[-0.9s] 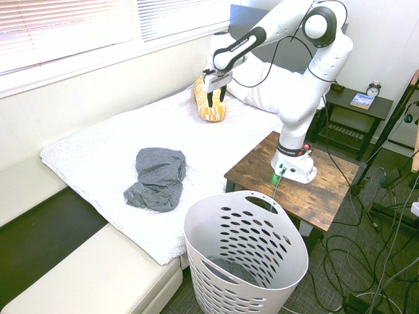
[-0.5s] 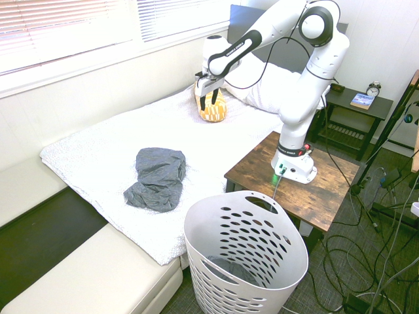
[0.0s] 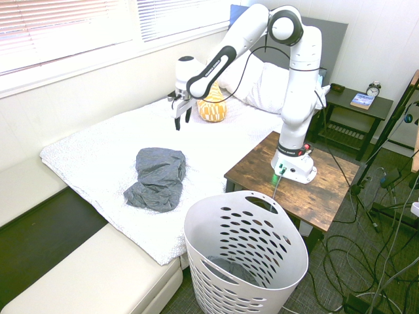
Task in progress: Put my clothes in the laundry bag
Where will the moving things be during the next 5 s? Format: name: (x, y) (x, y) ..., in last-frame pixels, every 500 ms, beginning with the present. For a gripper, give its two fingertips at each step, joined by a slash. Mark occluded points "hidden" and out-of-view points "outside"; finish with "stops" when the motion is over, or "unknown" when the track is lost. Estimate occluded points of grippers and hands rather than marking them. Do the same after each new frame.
gray garment: (158, 180) (158, 180) (158, 181) (158, 182) (159, 181) (159, 181) (159, 180) (169, 179) (187, 178) (204, 177) (225, 206)
robot gripper: (178, 130)/(187, 123) (166, 163)/(175, 155) (171, 184)/(176, 176) (173, 188)/(176, 183) (174, 185)/(176, 182) (174, 179)/(175, 176) (173, 172)/(175, 169) (182, 160)/(183, 157) (199, 144)/(197, 140) (215, 129)/(212, 124) (228, 143)/(225, 137)

